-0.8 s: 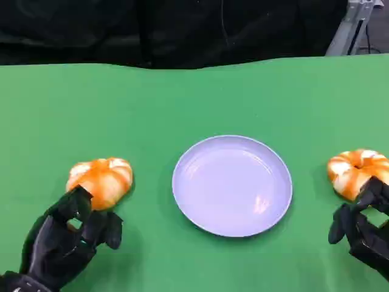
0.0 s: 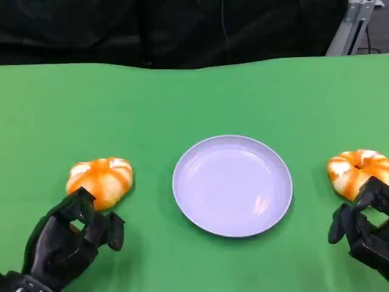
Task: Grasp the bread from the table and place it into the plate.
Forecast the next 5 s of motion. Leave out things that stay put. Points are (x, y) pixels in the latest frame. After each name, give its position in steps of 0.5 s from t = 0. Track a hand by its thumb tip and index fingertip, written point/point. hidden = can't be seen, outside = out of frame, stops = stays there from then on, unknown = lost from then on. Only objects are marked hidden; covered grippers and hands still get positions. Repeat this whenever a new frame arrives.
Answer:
orange-striped bread roll: (100, 183) (100, 183) (100, 183) (100, 183) (100, 183) (100, 183) (100, 183) (103, 182) (111, 179) (112, 174) (137, 132)
hand on the left: (115, 248)/(89, 216) (126, 224)/(129, 185) (107, 215)/(116, 136) (112, 206)/(122, 136) (111, 202)/(120, 146) (109, 204)/(113, 161) (111, 203)/(113, 162) (114, 199)/(117, 162) (120, 193)/(125, 164) (123, 190)/(122, 161) (145, 154)/(145, 123)

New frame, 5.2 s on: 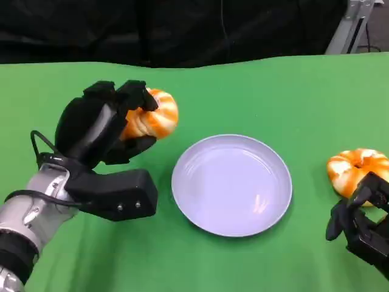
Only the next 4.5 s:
orange-striped bread roll: (146, 116) (201, 115) (234, 137) (229, 157) (228, 172) (239, 200) stops
hand on the left: (154, 139)/(154, 108) (203, 144)/(209, 109) (233, 165)/(243, 131) (226, 182)/(238, 151) (219, 195)/(238, 158) (210, 201)/(251, 149) (224, 189)/(237, 130) (181, 205)/(185, 166) (115, 267)/(115, 216) (110, 265)/(109, 217)

